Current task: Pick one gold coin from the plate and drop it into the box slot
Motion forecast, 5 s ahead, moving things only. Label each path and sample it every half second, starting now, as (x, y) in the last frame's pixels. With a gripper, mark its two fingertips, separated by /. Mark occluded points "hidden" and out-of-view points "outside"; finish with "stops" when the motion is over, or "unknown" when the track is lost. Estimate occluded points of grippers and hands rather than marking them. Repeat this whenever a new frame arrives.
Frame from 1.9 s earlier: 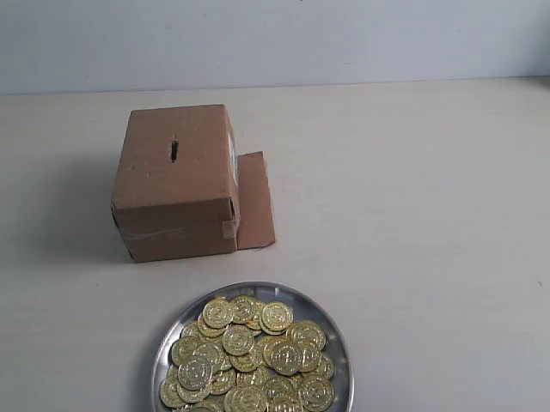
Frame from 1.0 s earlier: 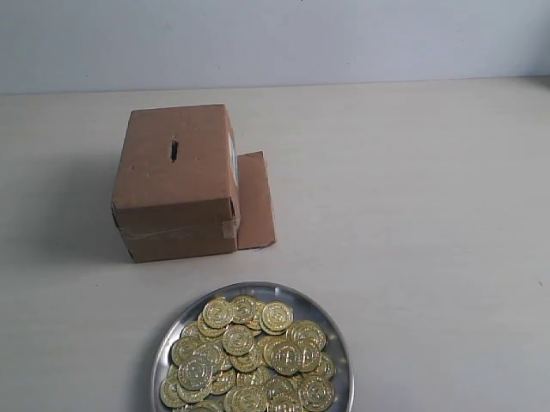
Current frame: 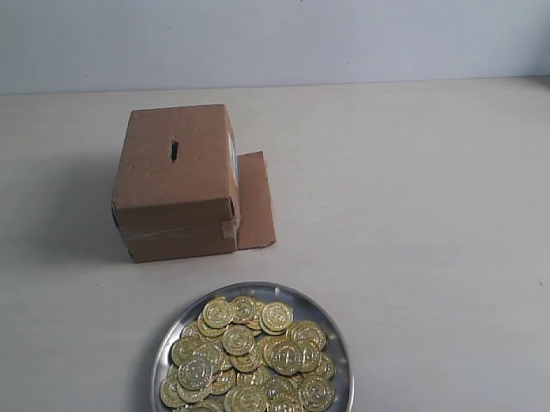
robot's right gripper: outside outside outside outside outside outside outside (519, 74)/(519, 74) (399, 173)/(399, 173) (352, 290)/(352, 289) (286, 357)/(288, 342)

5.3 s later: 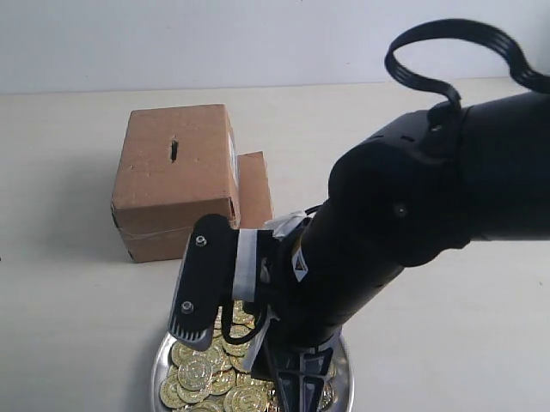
robot's right gripper: (261, 383)/(265, 331) (275, 389)/(281, 335) (245, 365)/(265, 320) outside/(205, 373) outside/(190, 383) outside/(190, 408) outside/(186, 403) outside/(185, 402) outside outside outside

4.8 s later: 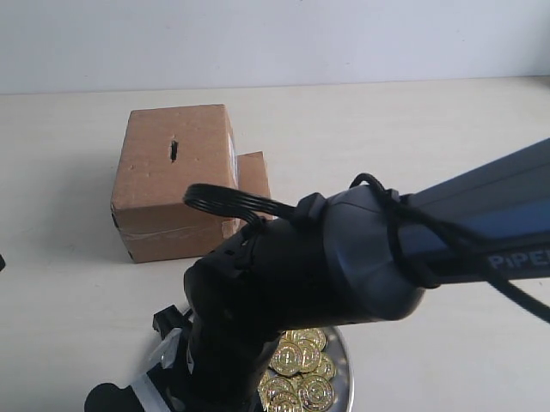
robot's left gripper: (0, 255)/(1, 255) (0, 255)/(1, 255) (0, 255)/(1, 255) (0, 255)/(1, 255) outside/(15, 256) (68, 302)/(84, 292) (114, 318)/(128, 305) (130, 317)/(144, 305) (141, 302)/(155, 287) (147, 300)/(160, 285) (153, 284)/(161, 273)
robot's right gripper: outside outside outside/(184, 406) outside/(195, 382) (205, 391)/(193, 343) (185, 344)/(178, 292) (175, 334)/(170, 281) (162, 326)/(159, 273) (154, 322)/(152, 268) (144, 315)/(143, 261) (137, 311)/(136, 257)

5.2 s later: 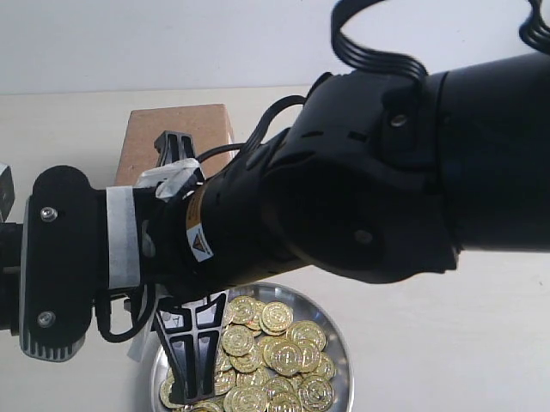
gold coin: hidden hidden (150, 257) (137, 141) (139, 86) (170, 94) (97, 80) (107, 87) hidden hidden hidden
robot's left gripper: (157, 279)/(158, 278) (159, 279)/(160, 279) (158, 259)/(159, 258) (147, 141)/(148, 141) (149, 80)/(150, 80) (179, 87)/(181, 87) (108, 85)/(110, 85) (116, 78)/(118, 78) (160, 110)/(162, 110) (177, 120)/(179, 120) (176, 136)/(178, 136)
robot's right gripper: (134, 309)/(133, 255) (131, 315)/(134, 247) (177, 271)/(184, 189) (288, 229)/(288, 228) (293, 240)/(293, 239) (273, 236)/(273, 235) (271, 236)/(271, 236) (256, 232)/(256, 232) (240, 228)/(240, 227) (237, 227)/(237, 227) (225, 224)/(225, 223)

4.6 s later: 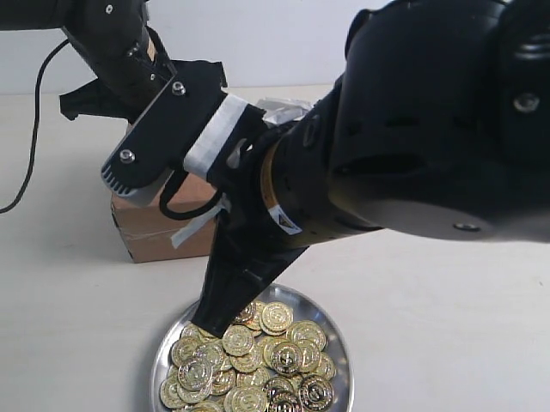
robot's left gripper: (174, 126)/(175, 126) (176, 137)/(177, 136) (172, 140)/(174, 140) (174, 141)/(176, 140) (177, 151)/(179, 150) (175, 148)/(185, 147) (164, 145)/(196, 141) outside outside outside outside
robot's right gripper: (236, 227)/(237, 227) (224, 224)/(224, 223) (223, 223)/(224, 223) (223, 223)/(224, 223) (223, 223)/(224, 223) (223, 223)/(224, 223) (223, 223)/(224, 223) (223, 223)/(224, 223) (223, 223)/(224, 223) (225, 186)/(226, 186) (373, 0)/outside

